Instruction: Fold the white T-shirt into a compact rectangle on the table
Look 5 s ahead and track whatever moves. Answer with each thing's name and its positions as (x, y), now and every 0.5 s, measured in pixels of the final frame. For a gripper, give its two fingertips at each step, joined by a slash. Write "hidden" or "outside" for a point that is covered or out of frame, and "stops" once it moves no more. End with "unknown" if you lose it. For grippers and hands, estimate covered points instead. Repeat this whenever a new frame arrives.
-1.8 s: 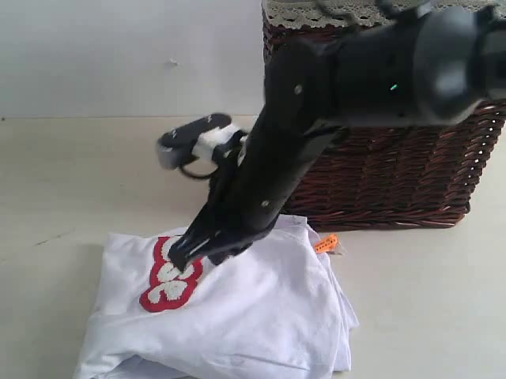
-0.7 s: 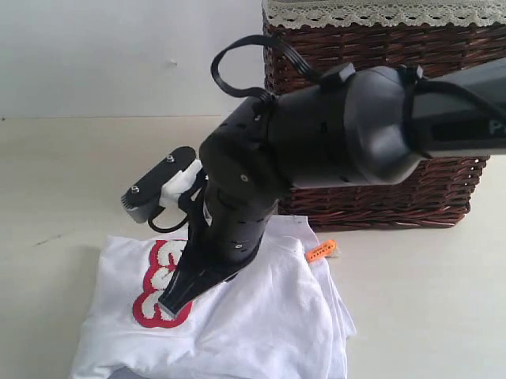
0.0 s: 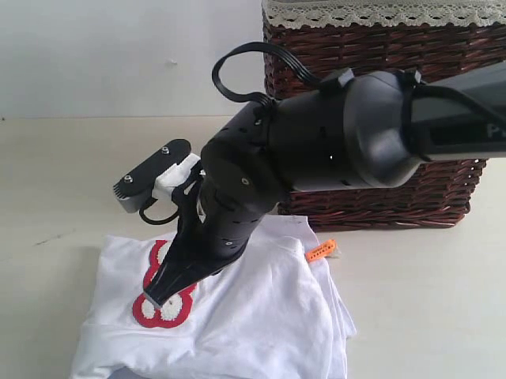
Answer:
white T-shirt with red lettering: (217, 313) (217, 313) (217, 313) (217, 313) (217, 313) (217, 313) (217, 313) (192, 301) (175, 293) (167, 287) (156, 278)
robot's right gripper: (199, 264)/(199, 264) (198, 263)/(199, 263) (191, 257)/(191, 257) (189, 256)/(189, 255) (189, 255)/(189, 255) (187, 255)/(187, 254) (206, 291)/(206, 291) (168, 323)/(168, 323) (131, 295)/(132, 295) (244, 296)/(245, 296) (210, 260)/(210, 260)

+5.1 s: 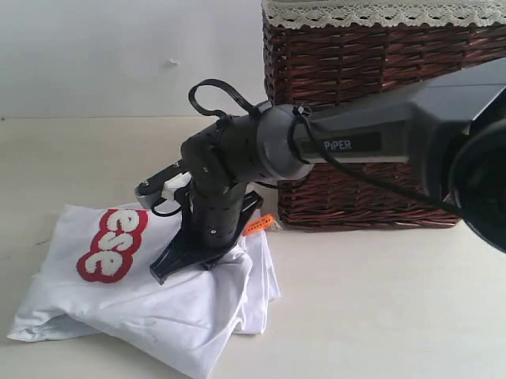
robot's right gripper: (206, 266)/(206, 266) (187, 212)/(187, 211) (187, 57)/(188, 57) outside outside outside outside outside outside outside outside

